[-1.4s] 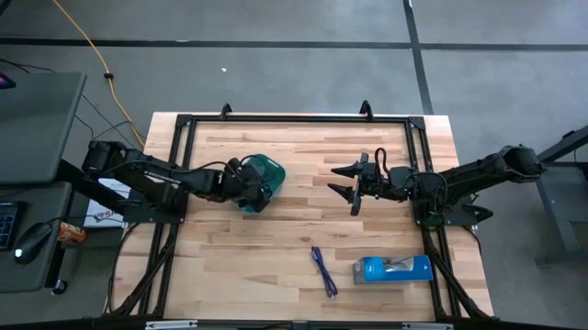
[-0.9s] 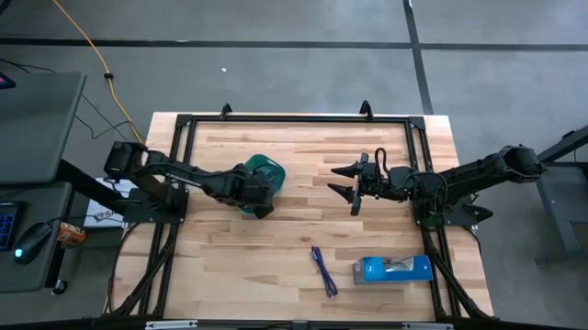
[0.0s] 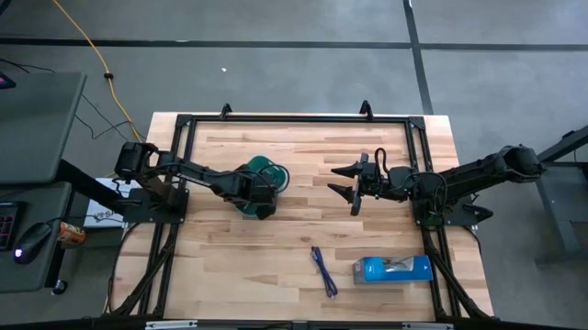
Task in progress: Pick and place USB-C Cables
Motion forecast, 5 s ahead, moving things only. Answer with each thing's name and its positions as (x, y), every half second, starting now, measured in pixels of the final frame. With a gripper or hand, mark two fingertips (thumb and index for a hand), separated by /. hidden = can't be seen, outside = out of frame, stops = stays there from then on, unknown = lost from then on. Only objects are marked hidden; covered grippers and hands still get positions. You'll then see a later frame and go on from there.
robot's left gripper: (262, 190)/(262, 190) (261, 193)/(262, 195) (261, 190)/(265, 197) (263, 180)/(267, 188) (276, 192)/(279, 201) (266, 191)/(265, 202) stops
robot's right gripper: (328, 184)/(331, 171) (328, 184)/(331, 171) (328, 184)/(331, 171) (328, 184)/(331, 172) (328, 184)/(331, 172) (328, 184)/(331, 172) (328, 184)/(331, 172) (316, 212)/(317, 198) (317, 244)/(322, 231) (323, 264)/(330, 252) (320, 266)/(327, 254)

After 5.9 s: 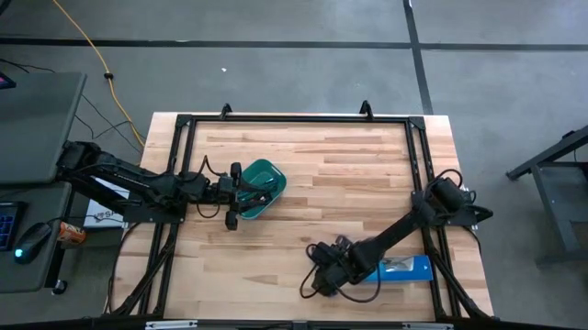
bundled purple cable: (323, 271) (323, 271) (321, 271) (317, 270) (316, 247) (320, 219) (309, 199) (302, 195) (294, 200) (288, 204) (288, 204)
robot's left gripper: (265, 191)/(265, 202) (265, 192)/(265, 202) (265, 192)/(265, 202) (265, 192)/(265, 202) (265, 189)/(265, 200) (265, 190)/(265, 200) (265, 185)/(265, 195) (265, 185)/(265, 195) (275, 189)/(275, 199) (279, 192)/(279, 207) (288, 197)/(288, 215)
robot's right gripper: (318, 271)/(325, 259) (320, 274)/(326, 262) (321, 269)/(325, 261) (322, 265)/(323, 263) (325, 240)/(326, 239) (329, 222)/(329, 221) (304, 192)/(305, 190) (303, 194)/(303, 193) (292, 198)/(292, 197) (284, 203)/(284, 202) (284, 206)/(284, 205)

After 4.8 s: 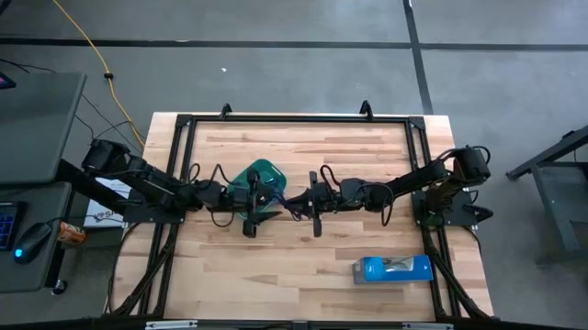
teal plastic basket: (258, 189) (258, 189) (258, 189) (258, 189) (258, 189) (258, 189) (258, 189) (258, 189) (258, 189) (247, 194) (241, 196)
bundled purple cable: (288, 204) (288, 204) (288, 207) (285, 205) (275, 199) (256, 192) (257, 194) (258, 196) hidden hidden hidden
robot's left gripper: (283, 194)/(282, 212) (293, 198)/(292, 215) (292, 206)/(292, 207) (292, 205)/(292, 206) (282, 197)/(282, 197) (258, 186)/(258, 186) (260, 177)/(260, 177) (261, 177)/(261, 177) (261, 185)/(261, 185) (258, 191)/(258, 191) (255, 196)/(255, 196)
robot's right gripper: (284, 205)/(284, 204) (285, 206)/(285, 205) (285, 208)/(285, 206) (285, 209)/(285, 204) (293, 207)/(294, 194) (317, 196)/(320, 183) stops

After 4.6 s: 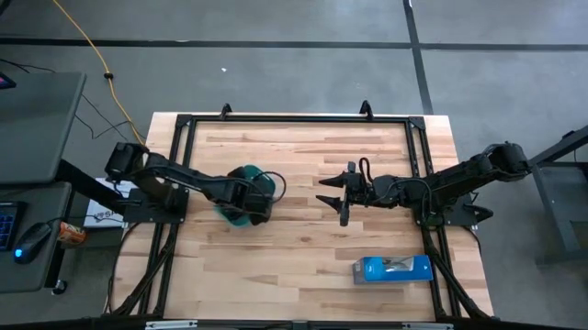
robot's left gripper: (258, 192)/(258, 192) (255, 196)/(255, 196) (256, 193)/(256, 195) (257, 189)/(260, 194) (256, 187)/(260, 196) (255, 186)/(260, 195) (266, 185)/(270, 195) (257, 187)/(259, 199) (253, 188)/(253, 200) (259, 176)/(263, 187) (279, 174)/(280, 176)
robot's right gripper: (316, 196)/(319, 183) (316, 196)/(319, 183) (316, 196)/(319, 183) (316, 196)/(319, 183) (316, 196)/(319, 183) (316, 196)/(319, 183) (316, 196)/(319, 184) (316, 196)/(319, 184) (316, 196)/(319, 184) (317, 182)/(322, 171) (317, 183)/(322, 172)

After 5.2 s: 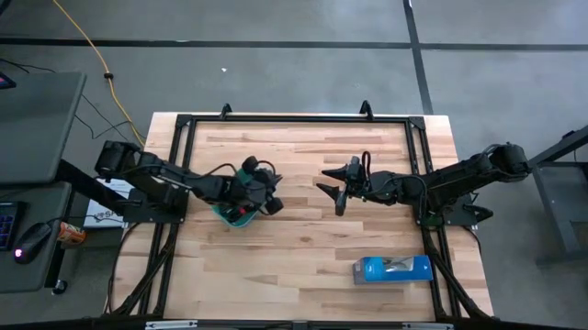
robot's left gripper: (282, 176)/(282, 177) (274, 175)/(274, 175) (264, 178)/(264, 178) (256, 184)/(256, 184) (248, 180)/(248, 180) (248, 181)/(248, 181) (248, 180)/(248, 180) (248, 180)/(248, 180) (248, 181)/(248, 181) (238, 179)/(238, 179) (234, 182)/(234, 182)
robot's right gripper: (317, 184)/(322, 173) (317, 184)/(322, 173) (317, 184)/(322, 173) (317, 185)/(322, 174) (327, 182)/(332, 171) (327, 184)/(332, 172) (327, 185)/(331, 173) (332, 177)/(332, 176) (338, 174)/(338, 174) (342, 174)/(342, 174) (347, 176)/(347, 176)

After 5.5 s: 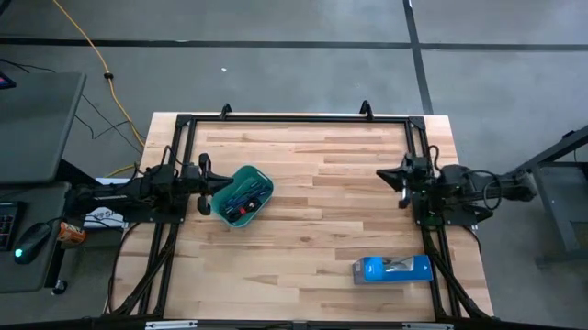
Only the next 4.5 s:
human hand: outside outside outside outside outside outside outside outside (3, 246)/(21, 235) (9, 246)/(33, 224)

